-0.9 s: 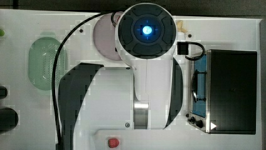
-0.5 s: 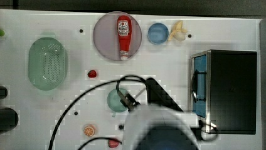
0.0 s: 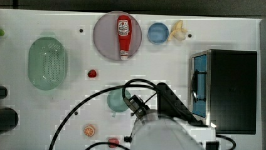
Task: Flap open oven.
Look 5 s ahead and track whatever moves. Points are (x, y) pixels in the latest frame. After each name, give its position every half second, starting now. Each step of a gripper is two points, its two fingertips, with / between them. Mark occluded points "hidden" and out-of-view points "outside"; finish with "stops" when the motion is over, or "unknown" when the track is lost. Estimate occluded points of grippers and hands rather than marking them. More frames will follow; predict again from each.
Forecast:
blue oven door with black handle: (199, 86) (199, 86) (199, 86) (199, 86) (199, 86) (199, 86) (199, 86) hidden hidden (179, 85) (177, 85)
gripper: (154, 121)/(140, 105) (159, 113)/(153, 106) (177, 105)/(170, 100) (200, 87)/(192, 85) (213, 90)/(205, 89) (210, 89)/(203, 88) (204, 87)/(197, 86) (199, 85)/(192, 85) (184, 83)/(178, 83) (168, 86)/(163, 86) (161, 87)/(156, 88)

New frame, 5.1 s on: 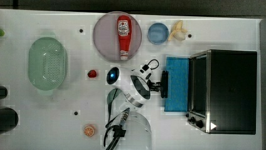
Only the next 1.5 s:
gripper: (160, 88)/(155, 89) (155, 86)/(151, 86) (144, 76)/(139, 74) (155, 63)/(149, 58)

